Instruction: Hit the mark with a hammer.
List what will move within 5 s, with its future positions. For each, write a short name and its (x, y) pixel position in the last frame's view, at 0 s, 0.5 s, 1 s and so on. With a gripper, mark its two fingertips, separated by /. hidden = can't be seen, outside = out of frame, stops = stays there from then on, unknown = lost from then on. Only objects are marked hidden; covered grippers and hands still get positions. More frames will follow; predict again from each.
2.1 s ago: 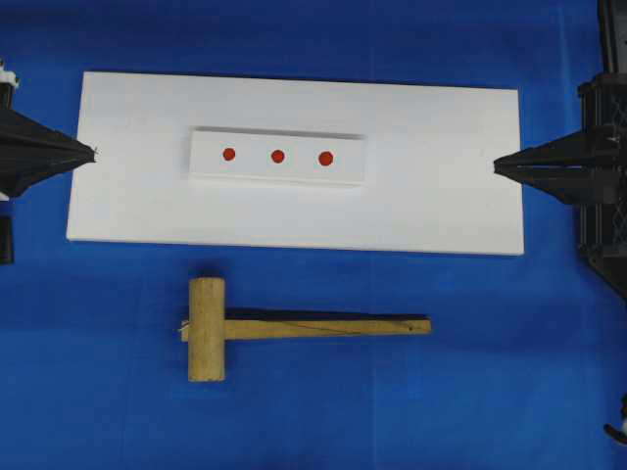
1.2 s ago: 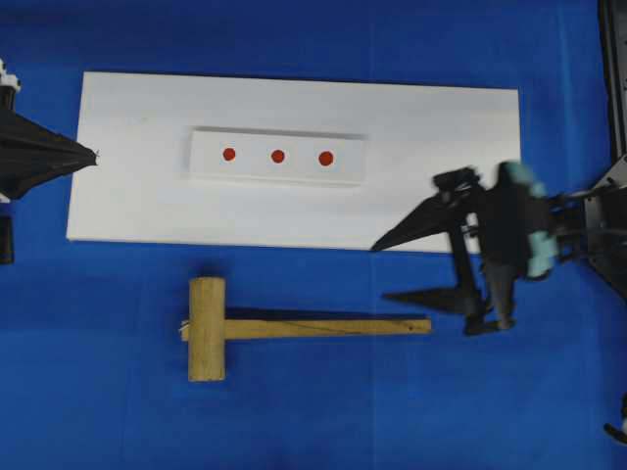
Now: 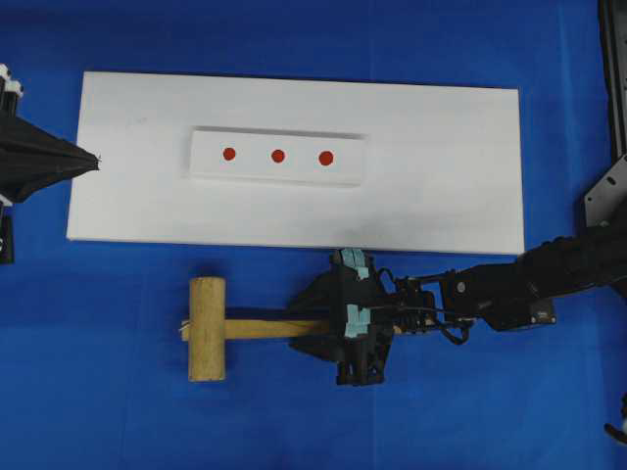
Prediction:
wooden mallet: (306, 329) (306, 333) (307, 343) (302, 303) (297, 219) (293, 176) (287, 157) (282, 152) stops
robot's left gripper: (93, 156)/(92, 161) (95, 158)/(94, 164) (94, 158)/(94, 164) (95, 160)/(95, 165) (95, 160)/(95, 165) (96, 160)/(95, 165) (96, 160)/(95, 165) (96, 160)/(95, 165) (98, 158)/(97, 168) (113, 127)/(101, 205) (175, 117)/(172, 191)
robot's right gripper: (293, 350)/(295, 318) (291, 340)/(291, 330) (296, 343)/(296, 332) (293, 318)/(293, 306) (281, 212)/(282, 200) (279, 190)/(281, 178) (274, 160)/(273, 148) (266, 143)/(265, 132) stops

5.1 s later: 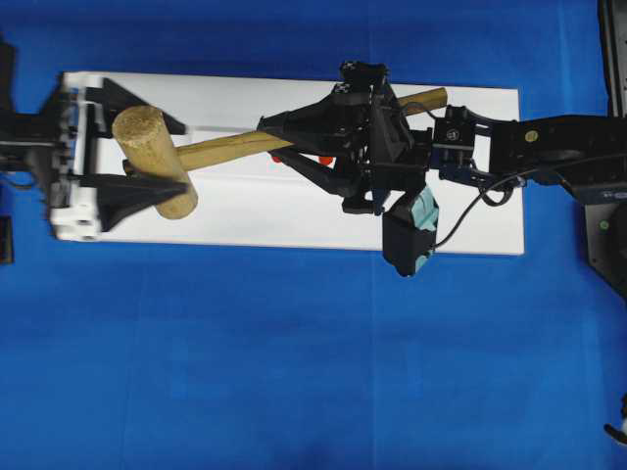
wooden mallet: (280, 149) (282, 142) (281, 140) (280, 141) (280, 142) (280, 147) (281, 157) (289, 158) (300, 156) (310, 154) (314, 159)
robot's left gripper: (191, 120)/(191, 193) (219, 137)/(220, 177) (218, 138)/(219, 174) (217, 136)/(219, 172) (216, 142)/(217, 181) (216, 145)/(216, 185) (217, 153)/(216, 193) (217, 151)/(216, 191) (211, 128)/(210, 203) (122, 120)/(120, 198) (84, 123)/(81, 201)
robot's right gripper: (266, 143)/(265, 132) (267, 138)/(266, 126) (269, 138)/(268, 126) (280, 175)/(273, 92) (293, 193)/(292, 108) (296, 196)/(298, 113) (299, 157)/(300, 147) (299, 157)/(300, 147) (303, 154)/(304, 148) (327, 158)/(328, 152) (331, 163)/(332, 157)

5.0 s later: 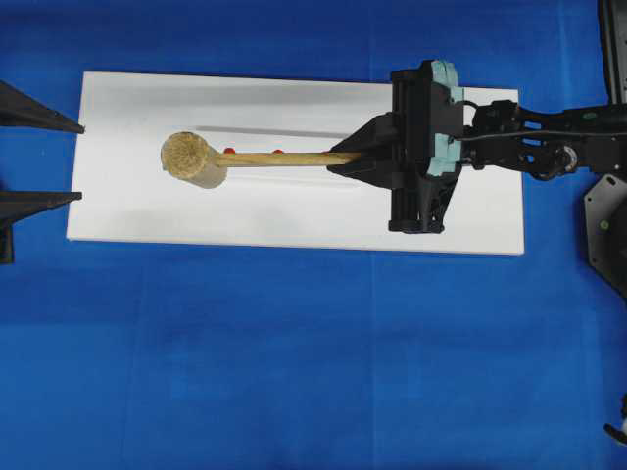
wooden mallet: (315, 160) (317, 105) (321, 125) (327, 140) (347, 130) (371, 115) (378, 143) (411, 127) (421, 140) (425, 162) (424, 142)
robot's right gripper: (331, 163)/(332, 157) (333, 119)/(335, 113) (334, 126)/(335, 121) (343, 162)/(344, 157) (359, 132)/(360, 126) (385, 132)/(386, 126) (393, 169)/(395, 164) (416, 142)/(417, 137) (436, 142)/(438, 137) (439, 180)/(440, 175) (433, 154)/(435, 149)

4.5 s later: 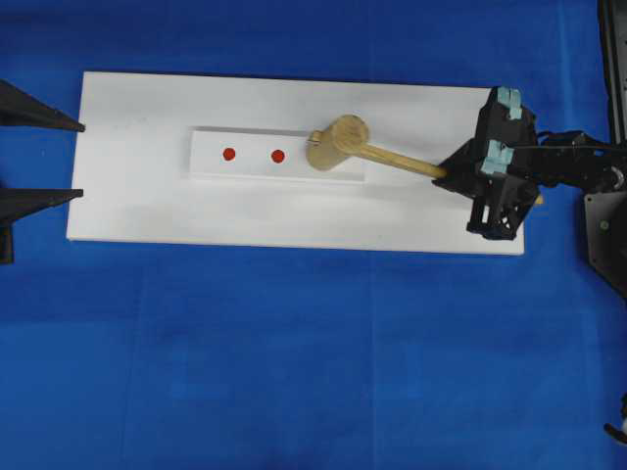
wooden mallet: (425, 163) (424, 142) (396, 137) (352, 141) (316, 144) (316, 144) (316, 146) (316, 148) (315, 152) (314, 154) (311, 157)
robot's left gripper: (84, 122)/(82, 198) (84, 122)/(82, 198) (85, 122)/(83, 198) (84, 121)/(83, 196) (102, 108)/(105, 183) (181, 111)/(186, 182) (227, 110)/(233, 185) (230, 127)/(233, 166) (230, 129)/(233, 168) (229, 130)/(233, 167) (225, 147)/(234, 168)
robot's right gripper: (439, 179)/(440, 175) (433, 154)/(435, 149) (409, 150)/(411, 145) (335, 153)/(336, 148) (330, 156)/(331, 150) (330, 156)/(331, 151) (330, 158)/(331, 152) (330, 159)/(331, 153) (331, 162)/(332, 156) (325, 192)/(335, 122) (325, 192)/(333, 118)

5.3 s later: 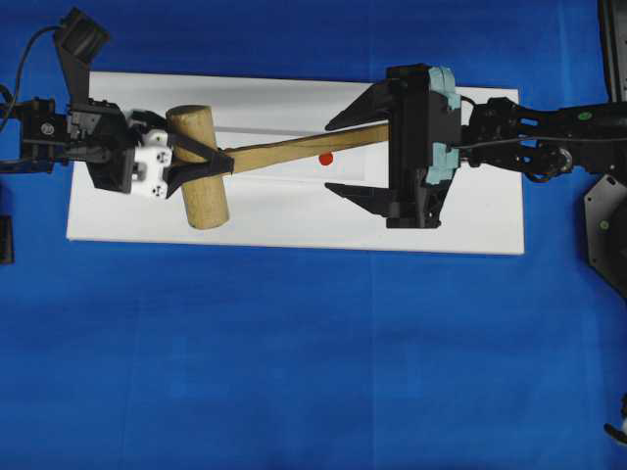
wooden mallet: (310, 160) (308, 172) (307, 180) (307, 180) (307, 175) (342, 166) (353, 167) (344, 206) (331, 253) (319, 300) (313, 314)
robot's left gripper: (227, 153)/(239, 162) (226, 167)/(236, 173) (225, 175)/(235, 182) (225, 174)/(235, 180) (221, 169)/(237, 181) (158, 173)/(170, 186) (122, 171)/(130, 186) (123, 122)/(129, 186) (123, 113)/(128, 184) stops
robot's right gripper: (325, 192)/(332, 119) (324, 193)/(331, 120) (325, 169)/(326, 157) (326, 170)/(326, 159) (326, 170)/(326, 158) (358, 167)/(358, 156) (366, 171)/(367, 161) (363, 222)/(364, 212) (348, 266)/(348, 255) (330, 313)/(331, 303) (317, 329)/(319, 320)

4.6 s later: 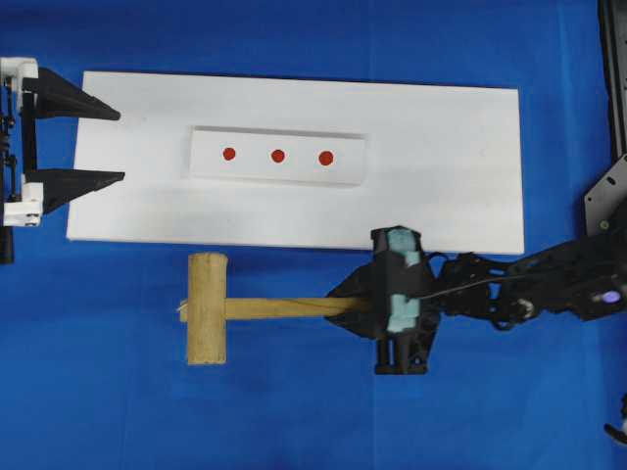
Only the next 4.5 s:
wooden mallet: (316, 308) (313, 316) (309, 323) stops
robot's left gripper: (122, 111)/(127, 181) (121, 113)/(126, 183) (121, 113)/(126, 182) (120, 113)/(126, 182) (120, 113)/(126, 182) (106, 103)/(111, 176) (77, 104)/(81, 180) (70, 127)/(69, 201) stops
robot's right gripper: (326, 314)/(328, 304) (318, 330)/(319, 320) (321, 347)/(326, 309) (317, 363)/(322, 297) (334, 279)/(338, 204) (411, 178)/(418, 102) (495, 192)/(501, 124) (511, 207)/(514, 147) (509, 213)/(512, 153) (508, 212)/(512, 152)

